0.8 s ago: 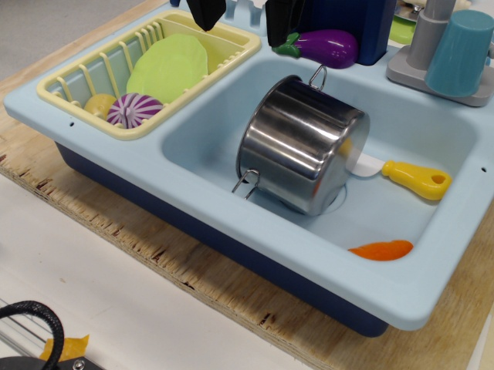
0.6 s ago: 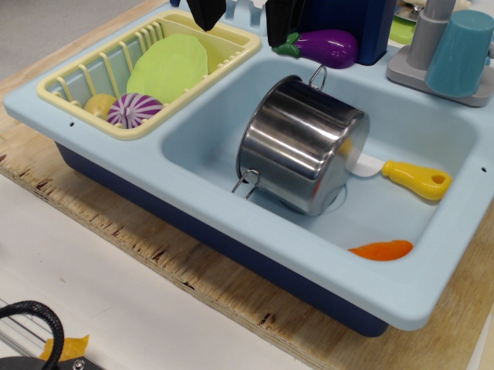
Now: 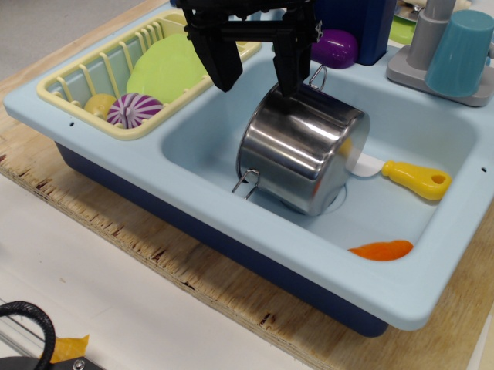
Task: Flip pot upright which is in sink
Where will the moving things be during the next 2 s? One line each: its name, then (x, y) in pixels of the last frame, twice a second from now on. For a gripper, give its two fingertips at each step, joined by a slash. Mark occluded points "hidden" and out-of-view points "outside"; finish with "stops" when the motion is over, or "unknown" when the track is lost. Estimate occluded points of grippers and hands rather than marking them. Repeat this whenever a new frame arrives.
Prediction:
steel pot: (303, 144) (302, 145) (300, 148) (300, 146) (288, 136)
black robot gripper: (225, 91)/(289, 96) (245, 104)/(304, 103) (267, 127)/(327, 120) (303, 136)/(341, 135) (321, 136)/(335, 144)

